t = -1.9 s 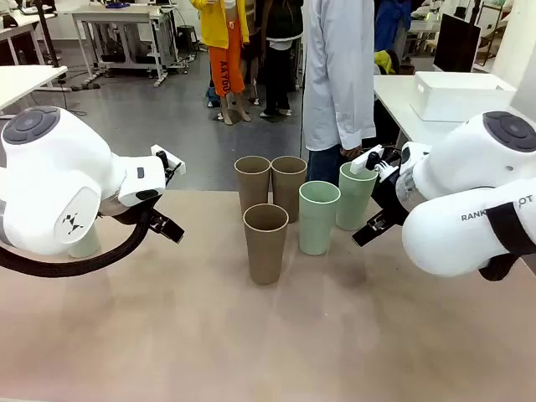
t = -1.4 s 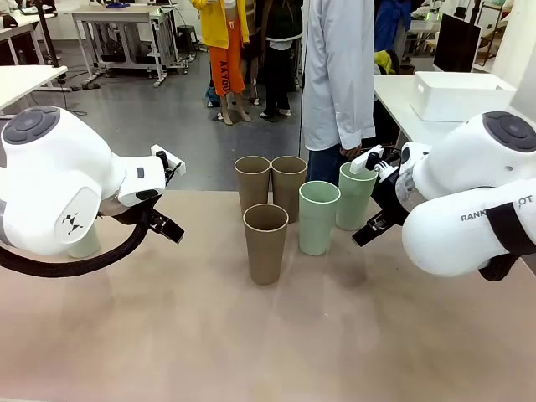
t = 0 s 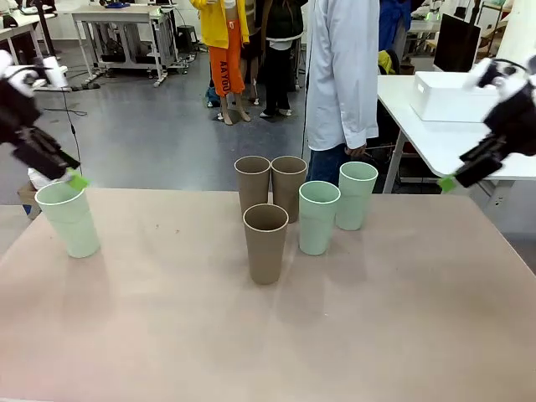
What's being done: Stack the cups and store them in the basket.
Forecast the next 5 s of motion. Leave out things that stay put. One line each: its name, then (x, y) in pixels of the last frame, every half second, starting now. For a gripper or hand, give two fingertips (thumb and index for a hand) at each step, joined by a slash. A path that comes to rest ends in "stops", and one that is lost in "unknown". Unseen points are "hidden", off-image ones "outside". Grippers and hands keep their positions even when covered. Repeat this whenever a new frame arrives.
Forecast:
hand on the left: (364, 152)/(358, 157) (364, 152)/(358, 157) (364, 152)/(358, 157) (365, 152)/(359, 157) (359, 150)/(354, 154) (331, 151)/(325, 155) (290, 163)/(284, 168) (264, 172)/(258, 176) (248, 176)/(244, 181) (232, 180)/(229, 186) (225, 181)/(222, 187)
hand on the right: outside outside outside outside outside outside (344, 149)/(344, 154) (339, 153)/(340, 158) (331, 161)/(332, 166) (322, 168)/(324, 173) (318, 171)/(320, 176)
robot's left gripper: (85, 187)/(80, 168) (24, 212)/(38, 186) outside/(10, 187) outside/(7, 189) stops
robot's right gripper: (462, 165)/(441, 187) (507, 166)/(496, 188) (525, 169)/(518, 189) stops

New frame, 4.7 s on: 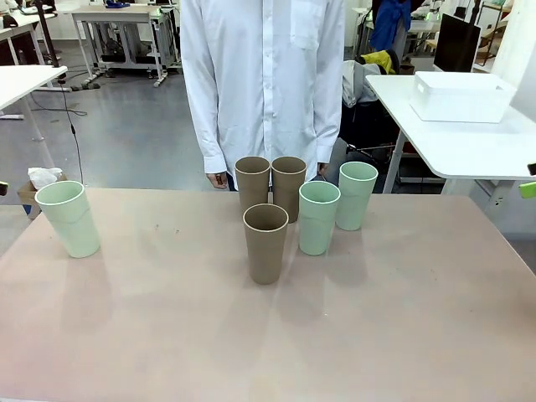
robot's left gripper: outside/(6, 189) outside/(6, 189) outside/(6, 189) outside/(9, 187) (2, 187)/(16, 168) outside/(12, 180) (3, 207)/(21, 184) (13, 218)/(30, 196) (30, 235)/(47, 212) (37, 234)/(52, 211) (45, 231)/(60, 208)
robot's right gripper: (528, 173)/(519, 191) (527, 173)/(519, 191) (527, 173)/(519, 191) (515, 168)/(506, 185) (412, 144)/(404, 153) (389, 167)/(387, 176) (388, 170)/(387, 181) (379, 180)/(379, 192) (365, 190)/(368, 203) (366, 193)/(371, 208) (366, 192)/(371, 207)

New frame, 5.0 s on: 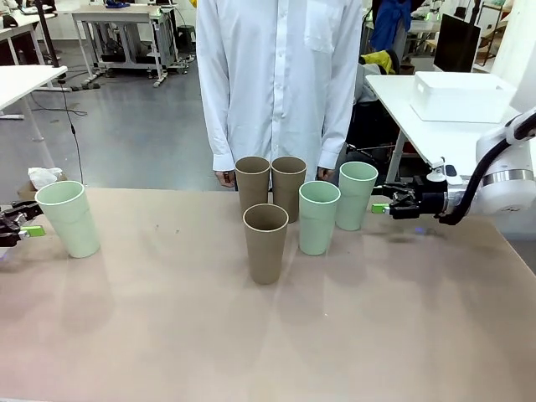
green cup: (70, 219) (72, 219) (73, 220) (75, 220) (77, 220) (79, 219) (77, 219) (76, 218) (73, 205) (90, 185) (113, 202)
green cup: (354, 195) (354, 195) (353, 195) (353, 195) (352, 195) (352, 195) (351, 194) (353, 192) (361, 183) (399, 170) (415, 195)
robot's left gripper: (45, 231)/(60, 208) (53, 233)/(68, 210) (64, 234)/(79, 211) (73, 235)/(88, 213) (81, 234)/(96, 212) (84, 235)/(98, 213) (89, 231)/(99, 216) (84, 234)/(97, 215) (82, 222)/(95, 201) (98, 195)/(113, 172) (128, 229)/(141, 204)
robot's right gripper: (366, 192)/(371, 207) (364, 192)/(368, 206) (357, 193)/(361, 206) (345, 192)/(349, 206) (340, 193)/(344, 206) (338, 194)/(342, 206) (335, 196)/(337, 202) (337, 194)/(341, 205) (345, 183)/(349, 196) (383, 163)/(388, 179) (394, 198)/(398, 219)

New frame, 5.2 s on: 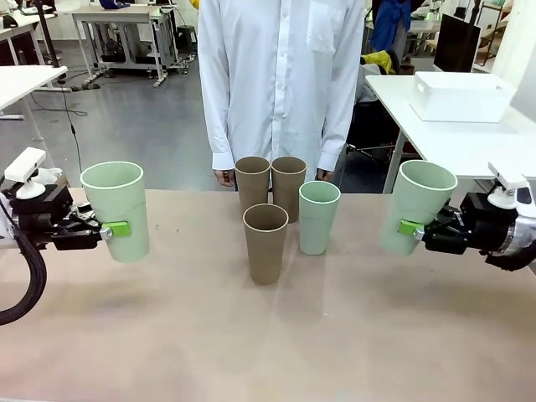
green cup: (415, 206) (407, 217) stops
green cup: (317, 217) (317, 217) (317, 217) (317, 217) (317, 217) (317, 217) (339, 166) (423, 111) (430, 142) (414, 194) (414, 195)
brown cup: (265, 243) (265, 243) (265, 243) (265, 243) (265, 243) (265, 243) (261, 213) (141, 100) (116, 125) (121, 188) (121, 189)
hand on the left: (231, 179)/(230, 186) (232, 180)/(231, 187) (230, 182)/(229, 188) (228, 183)/(227, 189) (211, 161)/(204, 170) (265, 194)/(243, 206) (274, 183)/(250, 192) (167, 82)/(124, 42) (146, 106)/(94, 73) (152, 164)/(95, 155) (226, 159)/(196, 165)
hand on the right: (318, 177)/(320, 182) (319, 178)/(321, 183) (319, 178)/(321, 183) (319, 179)/(321, 184) (336, 167)/(342, 173) (319, 192)/(334, 200) (336, 131)/(344, 143) (403, 78)/(453, 63) (407, 110)/(463, 103) (394, 160)/(442, 174) (316, 150)/(338, 165)
robot's right gripper: (391, 202)/(396, 223) (383, 214)/(388, 236) stops

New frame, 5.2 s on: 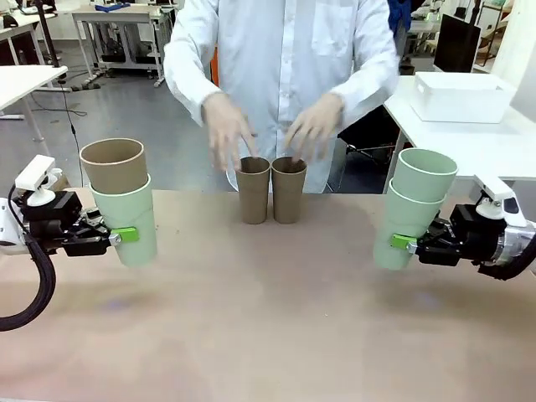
brown cup: (253, 189) (252, 186) (137, 25) (103, 58) (112, 140) (115, 163) stops
brown cup: (287, 188) (295, 182) (441, 40) (452, 90) (430, 146) (424, 171) stops
hand on the left: (255, 157)/(237, 168) (260, 173)/(244, 179) (157, 0)/(113, 0) (137, 25)/(85, 0) (142, 105)/(69, 97) (128, 92)/(70, 114) (215, 163)/(203, 173) (227, 181)/(225, 188) (224, 181)/(223, 188) stops
hand on the right: (285, 147)/(296, 161) (287, 168)/(301, 169) (415, 4)/(465, 0) (425, 55)/(487, 39) (409, 114)/(463, 115) (411, 87)/(476, 77) (348, 167)/(361, 169) (326, 185)/(330, 191) (320, 178)/(323, 182) (328, 176)/(331, 181) (319, 181)/(322, 185)

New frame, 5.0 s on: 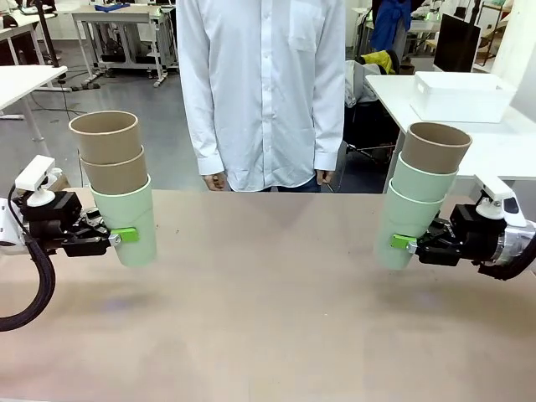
white plastic basket: (461, 97) (461, 97) (461, 97) (461, 97) (461, 97) (461, 97) (461, 97) (461, 97) (459, 88) (450, 69) (442, 61)
hand on the left: (222, 183)/(219, 190) (223, 184)/(220, 191) (249, 184)/(245, 190) (289, 181)/(283, 186) (344, 157)/(338, 162) (380, 139)/(374, 144) (477, 82)/(476, 92) (501, 79)/(506, 87) (504, 70)/(511, 80) (491, 52)/(496, 64) (455, 49)/(466, 57)
hand on the right: (319, 181)/(322, 185) (319, 173)/(322, 177) outside outside outside outside (393, 85)/(385, 90) (417, 78)/(415, 88) (424, 78)/(422, 87) outside (429, 41)/(418, 44)

